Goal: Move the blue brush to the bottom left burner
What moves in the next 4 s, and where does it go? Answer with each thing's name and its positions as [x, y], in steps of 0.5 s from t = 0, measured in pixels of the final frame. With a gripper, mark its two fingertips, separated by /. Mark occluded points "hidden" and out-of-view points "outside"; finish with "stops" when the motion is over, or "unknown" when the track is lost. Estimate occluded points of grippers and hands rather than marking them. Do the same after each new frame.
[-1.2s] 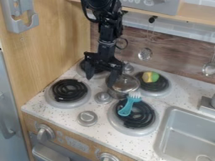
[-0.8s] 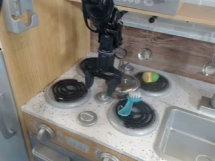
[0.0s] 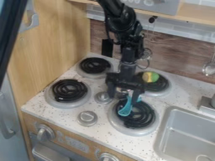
blue brush: [130, 104] [130, 104] [130, 105] [130, 101] [117, 68] [84, 57] [73, 67] [69, 78] [67, 85]
silver pot lid: [124, 83] [125, 83] [127, 86] [128, 90] [130, 91] stops
black robot gripper: [111, 98]/[134, 104] [121, 105]/[142, 110] [122, 109]/[141, 114] [123, 104]/[137, 107] [111, 70]/[124, 73] [77, 61]/[90, 63] [67, 71]/[80, 73] [63, 82]/[75, 84] [60, 89]/[73, 91]

